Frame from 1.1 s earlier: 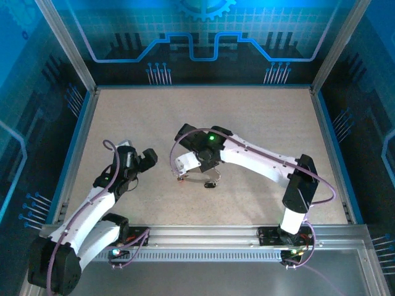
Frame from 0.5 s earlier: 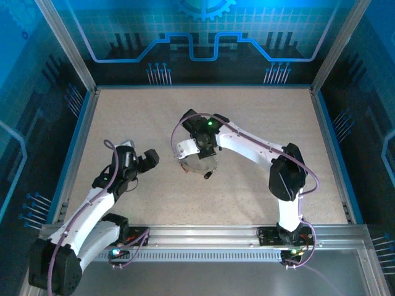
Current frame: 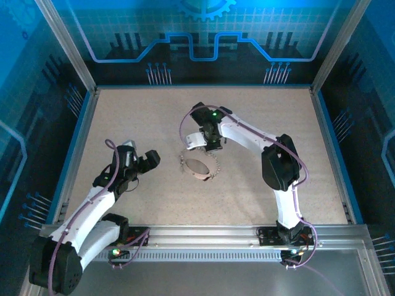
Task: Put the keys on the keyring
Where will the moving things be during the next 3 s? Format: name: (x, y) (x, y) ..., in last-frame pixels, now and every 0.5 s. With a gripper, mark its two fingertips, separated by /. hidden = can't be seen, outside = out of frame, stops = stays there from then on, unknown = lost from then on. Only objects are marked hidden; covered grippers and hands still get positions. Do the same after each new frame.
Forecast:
large metal keyring with tagged keys: (200, 164) (212, 159) stops
robot's left gripper: (137, 164)/(155, 156) (143, 165)/(160, 158) (146, 164)/(165, 159) (148, 147)/(168, 148) (138, 133)/(159, 136) (132, 137)/(154, 139) (128, 140)/(149, 139)
robot's right gripper: (209, 145)/(209, 145) (228, 149)/(228, 147) (242, 147)/(243, 142) (243, 137)/(257, 116) (255, 151)/(277, 144) (256, 151)/(277, 146) (252, 137)/(272, 132)

